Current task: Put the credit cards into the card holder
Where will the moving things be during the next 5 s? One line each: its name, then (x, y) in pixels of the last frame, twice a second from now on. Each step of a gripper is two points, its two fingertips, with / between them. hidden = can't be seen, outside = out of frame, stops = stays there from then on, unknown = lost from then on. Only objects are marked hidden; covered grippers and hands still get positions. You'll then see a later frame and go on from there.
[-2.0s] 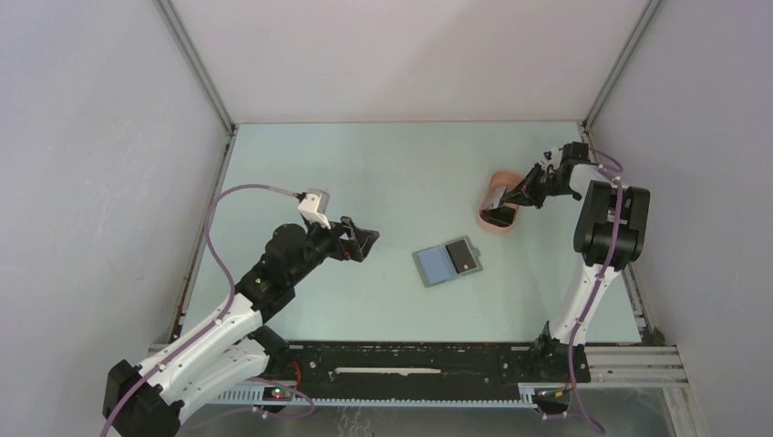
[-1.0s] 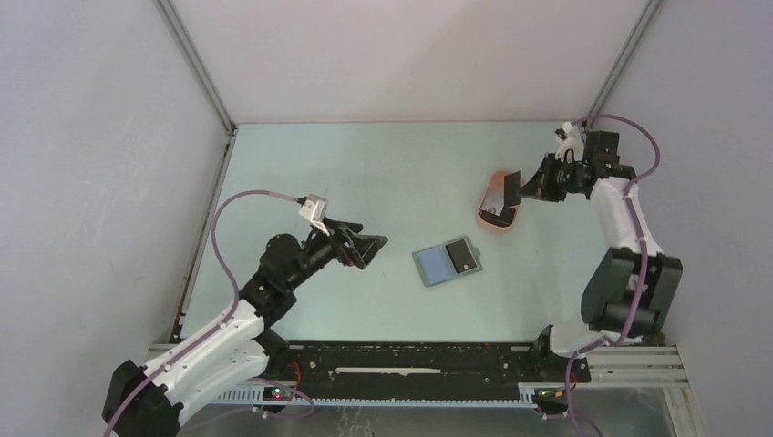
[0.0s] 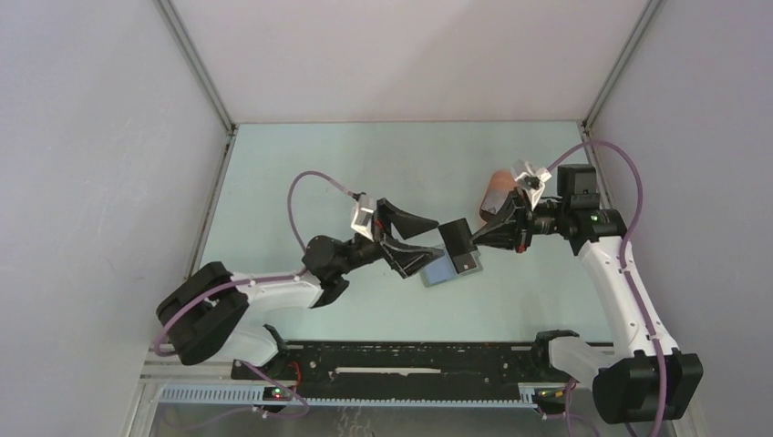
black credit card: (457, 237) (453, 240) (448, 255) (441, 265) (442, 262) (449, 248) (455, 247) (456, 249) (455, 255) (453, 258) (450, 260)
robot's left gripper: (439, 224)/(443, 250) (454, 242)/(454, 242) (447, 255)/(447, 255) (440, 267)/(440, 267) (443, 262)/(443, 262) (418, 253)/(424, 266) (414, 262)/(420, 267) (420, 268)/(424, 270) (422, 266)/(427, 267) stops
robot's right gripper: (469, 239)/(469, 239) (466, 249)/(463, 236) (457, 262)/(455, 241) (449, 259)/(449, 256) (447, 259)/(447, 259) (454, 247)/(454, 247) (462, 242)/(462, 242) (461, 245)/(461, 245) (460, 251)/(460, 251) stops

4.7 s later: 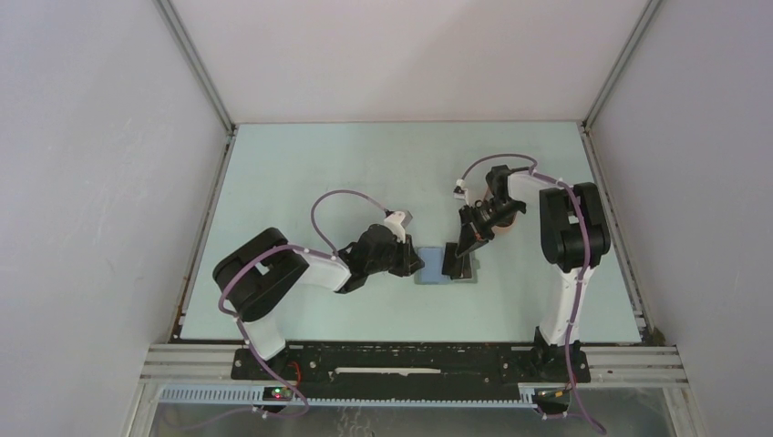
robot's left gripper: (421, 263)/(423, 263) (422, 263)/(423, 263) (422, 263)/(423, 263) (422, 263)/(423, 263) (422, 263)/(423, 263) (422, 263)/(423, 263) (422, 263)/(423, 264) (422, 264)/(424, 264) (420, 258)/(428, 261) (451, 272)/(459, 276) (463, 276)/(473, 281)

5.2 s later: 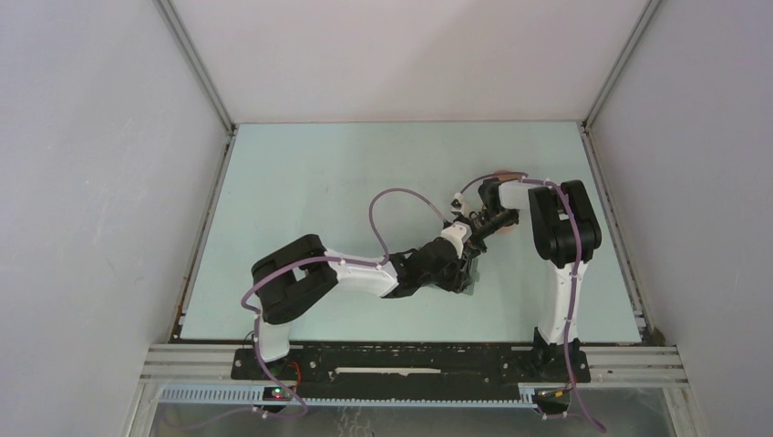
robot's left gripper: (461, 275)/(470, 280) (456, 270)/(466, 274) (450, 269)/(460, 272) (441, 262)/(452, 266) (427, 246)/(437, 252) (374, 225)/(403, 241) (392, 242)/(407, 247) (397, 260)/(408, 262) (404, 259)/(415, 262) (408, 256)/(418, 258) (411, 257)/(419, 258)
robot's right gripper: (448, 265)/(448, 265) (447, 264)/(449, 265) (447, 263)/(449, 264) (449, 256)/(453, 257) (454, 240)/(456, 240) (454, 217)/(457, 211) (439, 254)/(439, 254) stops

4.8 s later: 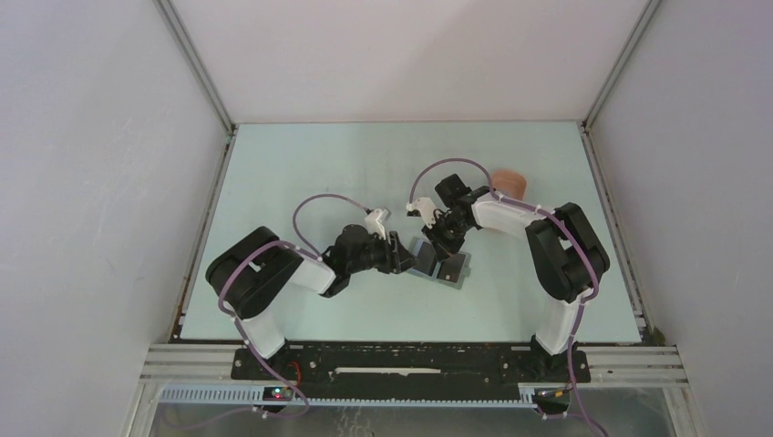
black credit card: (426, 258) (426, 258) (426, 258) (427, 258) (432, 258) (442, 261) (449, 265) stops
robot's left gripper: (409, 257)/(419, 259) (412, 259)/(420, 260) (411, 259)/(420, 260) (413, 260)/(421, 261) (424, 256)/(431, 257) (436, 258)/(443, 260) (457, 270)/(465, 273) (396, 214)/(421, 232) (362, 232)/(390, 245) stops
robot's right gripper: (438, 260)/(438, 260) (438, 259)/(438, 259) (438, 259)/(438, 259) (438, 259)/(438, 259) (439, 256)/(439, 256) (452, 241)/(452, 241) (482, 216)/(482, 215) (491, 200)/(499, 196) (497, 195)/(507, 199) (493, 190)/(510, 199) (490, 193)/(507, 203)

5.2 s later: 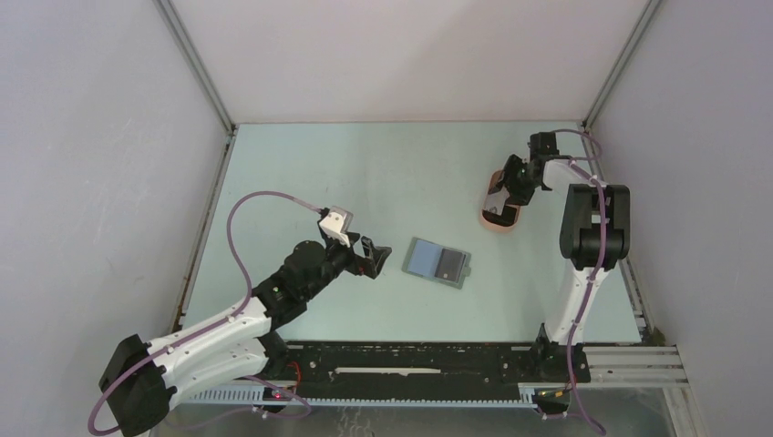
white credit card: (496, 200) (489, 203) (484, 202) (484, 201) (485, 199) (495, 191) (480, 200) (462, 220) (451, 234) (447, 238) (444, 242)
robot's left gripper: (360, 234)/(388, 247) (360, 233)/(389, 246) (361, 234)/(389, 246) (361, 234)/(390, 246) (366, 234)/(393, 247) (380, 234)/(403, 250) (390, 233)/(409, 253) (389, 231)/(407, 251) (386, 230)/(402, 251) (384, 228)/(394, 247) (391, 233)/(394, 247)
robot's right gripper: (490, 193)/(505, 202) (487, 194)/(497, 202) (484, 193)/(491, 199) (486, 196)/(488, 197) (490, 197)/(490, 197) (500, 188)/(500, 188) (487, 197)/(487, 197) (468, 217)/(468, 217) (458, 228)/(458, 228) (453, 234)/(453, 234) (451, 237)/(451, 237)

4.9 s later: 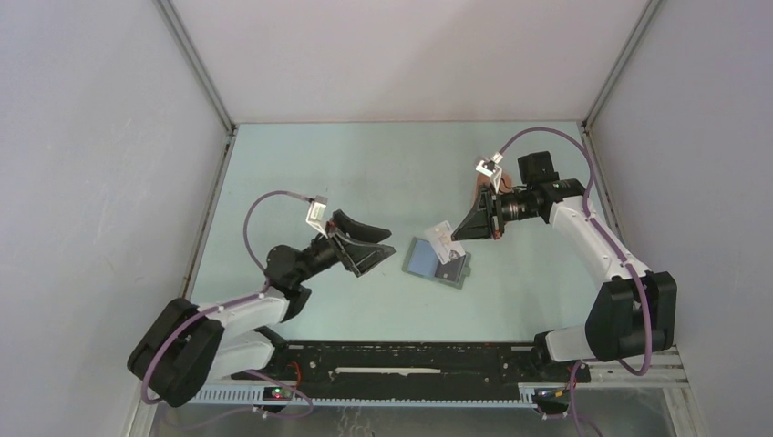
white credit card: (444, 241) (442, 244) (442, 245) (428, 252) (413, 258) (419, 257) (425, 254) (432, 250) stops
robot's left gripper: (390, 231)/(393, 246) (401, 228)/(404, 240) (429, 230)/(430, 235) (431, 235)/(431, 235) (403, 249)/(403, 249) (412, 246)/(412, 246) (422, 242)/(422, 242) (427, 240)/(427, 240) stops
robot's right gripper: (451, 236)/(451, 236) (449, 239)/(449, 239) (448, 240)/(448, 240) (447, 245)/(446, 239) (456, 276)/(455, 255) (450, 290)/(442, 270) (455, 288)/(450, 277) (463, 281)/(459, 274) stops

